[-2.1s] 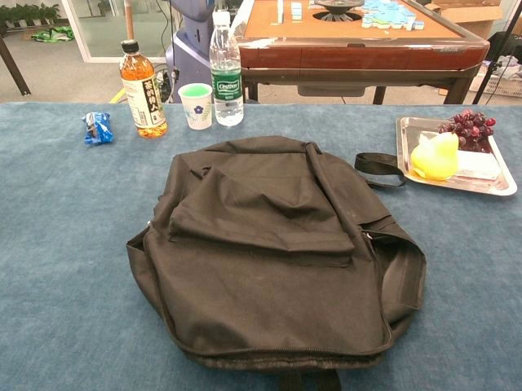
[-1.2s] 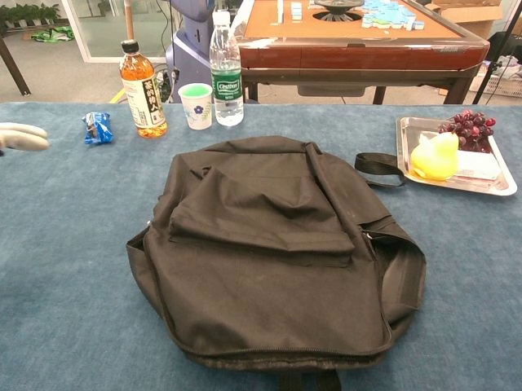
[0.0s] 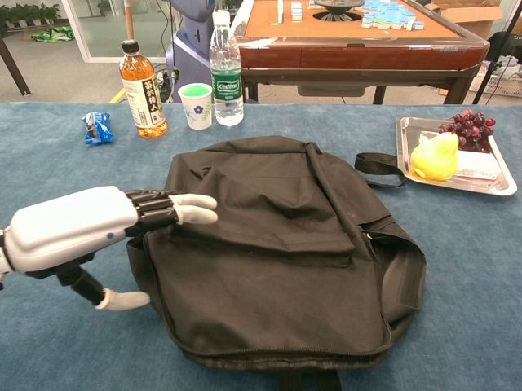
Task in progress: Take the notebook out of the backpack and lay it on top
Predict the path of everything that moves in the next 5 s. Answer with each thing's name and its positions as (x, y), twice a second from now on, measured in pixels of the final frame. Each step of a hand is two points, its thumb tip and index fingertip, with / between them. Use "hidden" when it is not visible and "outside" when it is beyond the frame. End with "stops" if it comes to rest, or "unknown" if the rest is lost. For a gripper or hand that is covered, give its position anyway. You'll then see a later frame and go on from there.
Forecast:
black backpack: (276, 254) (276, 254) (276, 254) (277, 251) (272, 229) (271, 219) (271, 218) (270, 216) (268, 216) stops
left robot hand: (149, 299)/(217, 218) (184, 280)/(238, 221) (192, 235)/(222, 234) (183, 180)/(204, 176) (175, 133)/(192, 131) (174, 115)/(190, 116) (174, 110)/(191, 113) (169, 111)/(186, 113) (164, 110)/(182, 113) (163, 113)/(181, 116) (160, 115)/(178, 117)
right robot hand: outside outside outside outside (520, 273)/(446, 156) (482, 294)/(395, 183) (407, 324)/(307, 224) (346, 293)/(268, 212) (323, 289)/(253, 214) (317, 296)/(249, 223) (310, 296)/(245, 227)

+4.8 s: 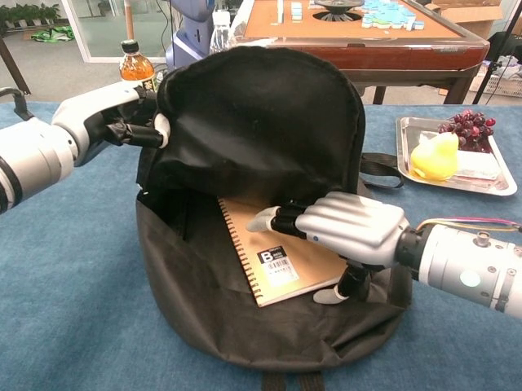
black backpack: (266, 216) (262, 213) (259, 213) (259, 210) (260, 205) (260, 201) (257, 204) (252, 216) (255, 240) (256, 244) (255, 246)
brown spiral notebook: (283, 235) (280, 231) (276, 216) (272, 207) (274, 201) (285, 194) (321, 151) (393, 93) (447, 95) (386, 151) (337, 195)
left robot hand: (162, 114)/(179, 116) (158, 116)/(176, 118) (158, 118)/(176, 121) (159, 116)/(177, 118) (160, 111)/(178, 114) (159, 107)/(177, 110) (153, 109)/(170, 112) (140, 125)/(159, 125) (146, 149)/(167, 134) (147, 164)/(170, 109) (137, 148)/(153, 80)
right robot hand: (313, 298)/(246, 228) (305, 292)/(241, 224) (287, 270)/(233, 218) (276, 252)/(242, 228) (275, 227)/(253, 212) (288, 190)/(273, 182) (340, 96)/(327, 90) (448, 0)/(431, 0) (495, 4)/(475, 4) (399, 67)/(387, 71) (364, 75)/(337, 28)

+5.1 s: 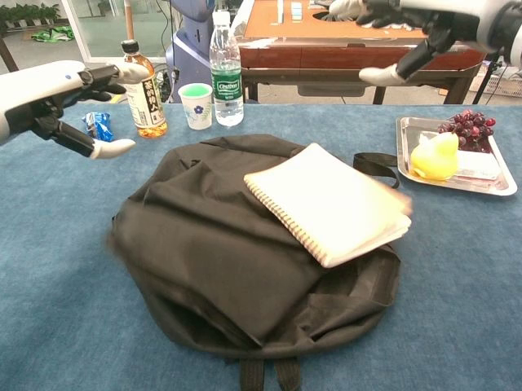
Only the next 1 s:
left robot hand: (135, 143)/(148, 74) (75, 121)/(85, 55) outside
right robot hand: (360, 74)/(329, 14) (459, 29)/(445, 0) outside

